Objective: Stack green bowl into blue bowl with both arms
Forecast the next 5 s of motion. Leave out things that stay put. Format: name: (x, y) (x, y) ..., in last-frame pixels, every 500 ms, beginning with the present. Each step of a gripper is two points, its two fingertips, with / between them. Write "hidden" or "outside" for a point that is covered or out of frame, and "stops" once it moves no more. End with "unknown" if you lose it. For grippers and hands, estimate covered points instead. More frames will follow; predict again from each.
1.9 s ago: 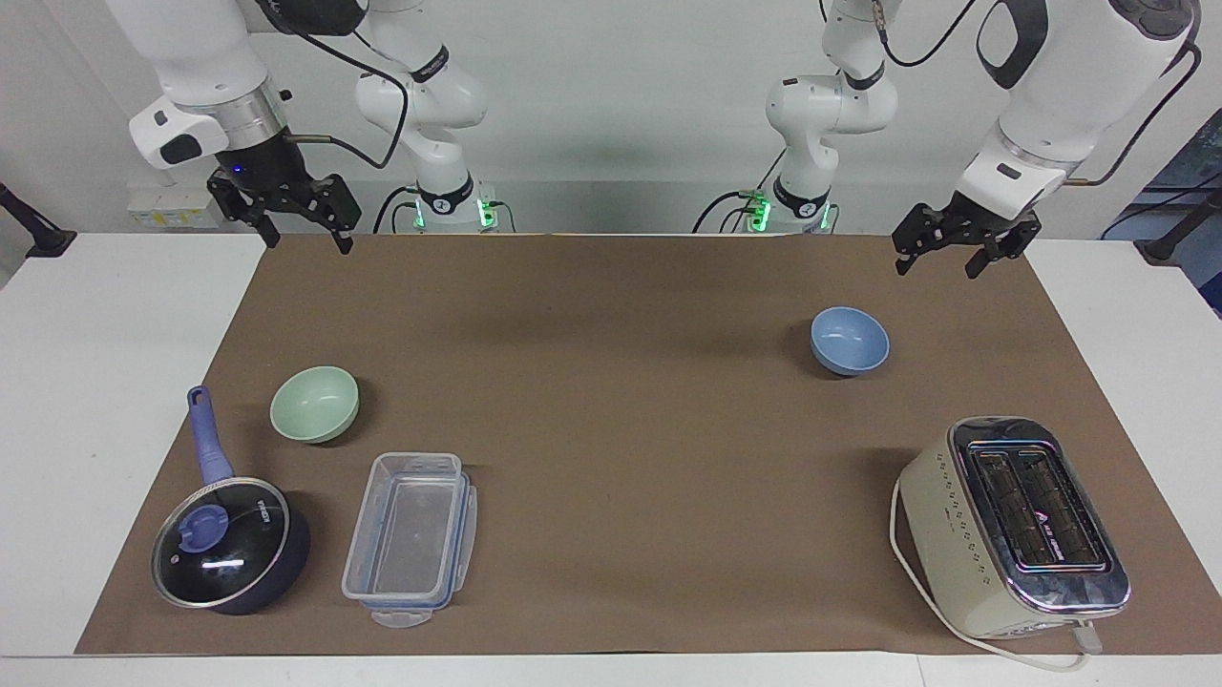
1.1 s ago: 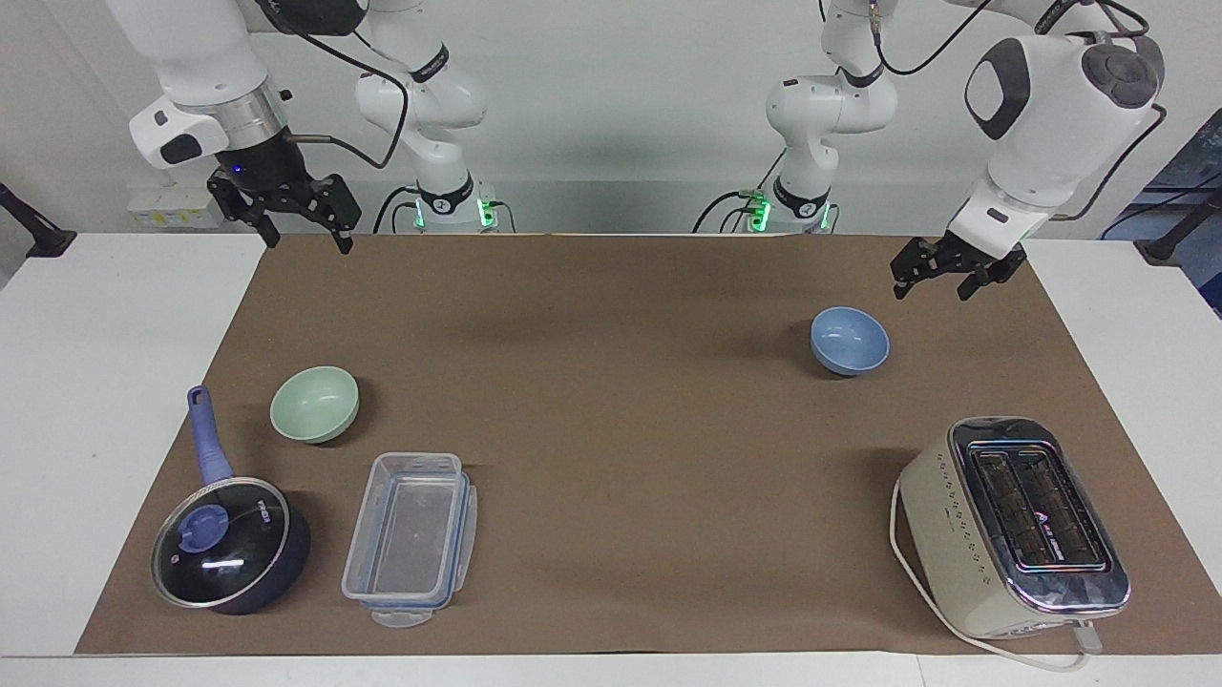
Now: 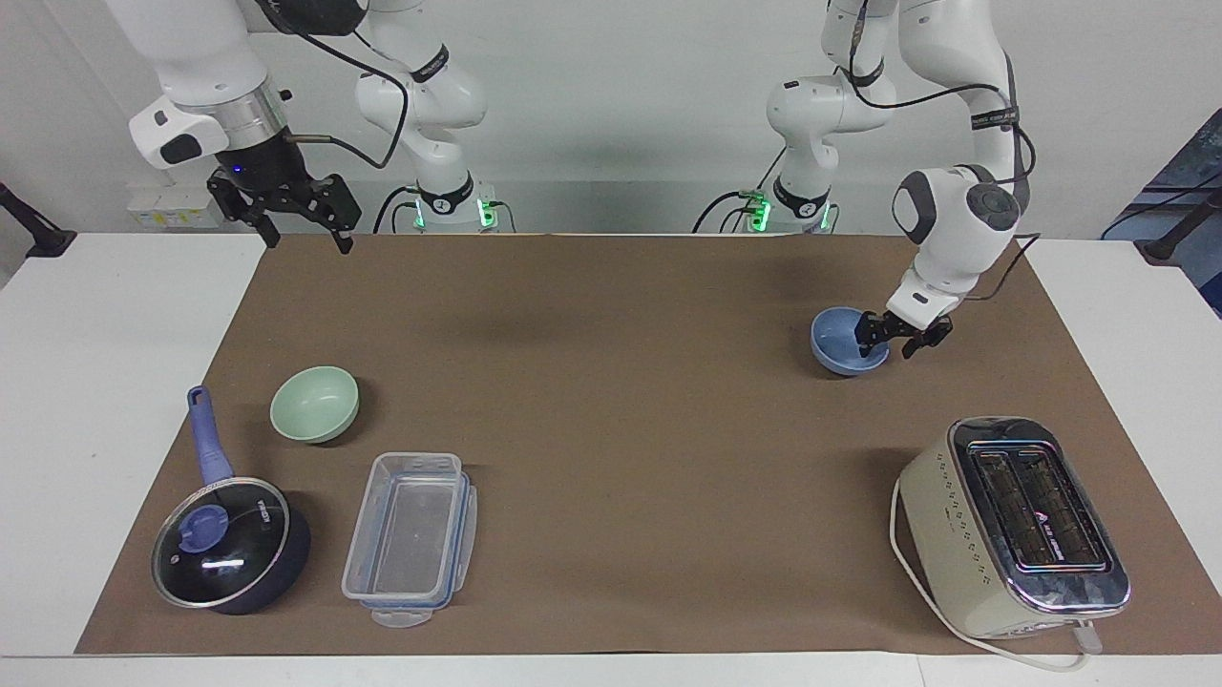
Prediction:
blue bowl: (850, 342) (852, 349) (857, 333) (763, 321) (679, 322) (636, 328) stops
robot's left gripper: (867, 354)/(908, 354) (883, 356)/(889, 356) (893, 339)/(897, 340) (796, 333)/(800, 333) (699, 334)/(702, 334) (667, 341)/(688, 344) (760, 358)/(810, 358) (878, 327)/(934, 332) (927, 271)/(992, 275) stops
robot's right gripper: (276, 241)/(344, 247) (276, 241)/(344, 247) (276, 241)/(344, 247) (276, 241)/(344, 247) (276, 241)/(344, 247) (276, 241)/(344, 247) (270, 241)/(338, 247) (223, 266)/(290, 272) (210, 304)/(274, 311) (228, 389)/(284, 398) (230, 405)/(283, 409)

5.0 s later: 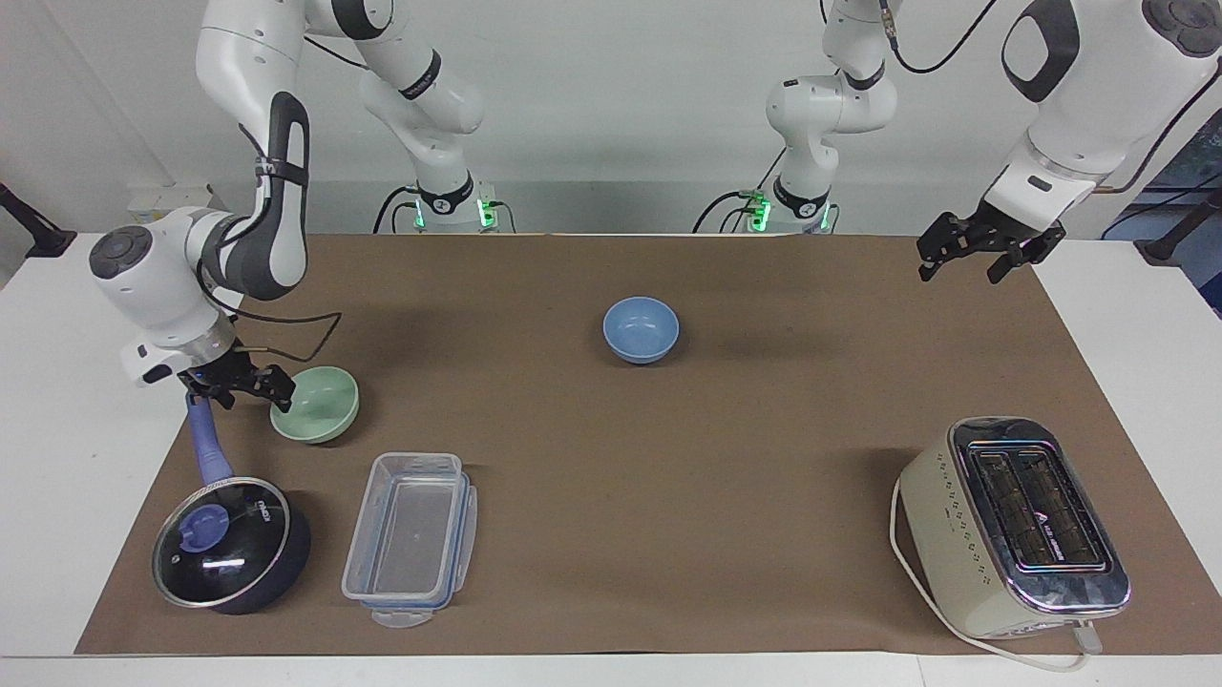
green bowl: (315, 405) (315, 405) (315, 405) (353, 374) (483, 340) (613, 324) (635, 325) stops
robot's right gripper: (230, 405)/(284, 409) (254, 407)/(290, 407) (276, 408)/(279, 408) (313, 382)/(316, 381) (441, 346)/(443, 346) (574, 331)/(576, 331) (603, 325)/(605, 325) (603, 333)/(608, 333) (587, 335)/(629, 327) (478, 343)/(534, 341) (343, 315)/(405, 319)

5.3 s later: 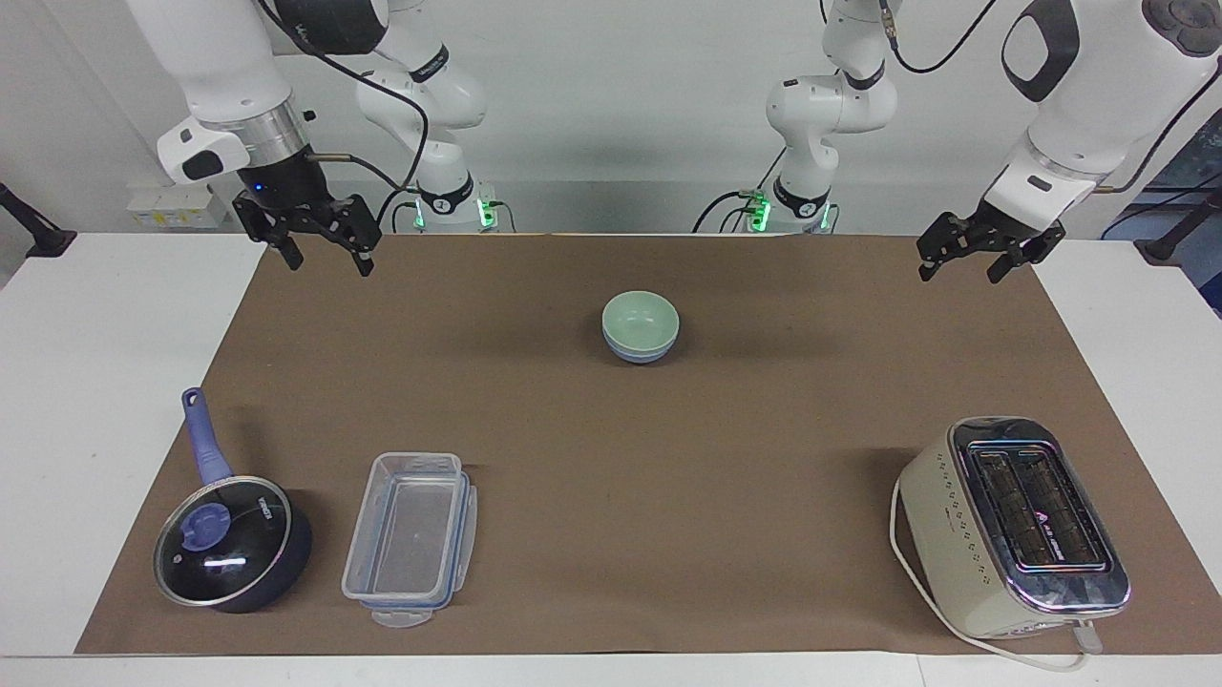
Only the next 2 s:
robot's right gripper: (301, 266)/(366, 272) (316, 249)/(387, 255) (331, 238)/(402, 242) stops

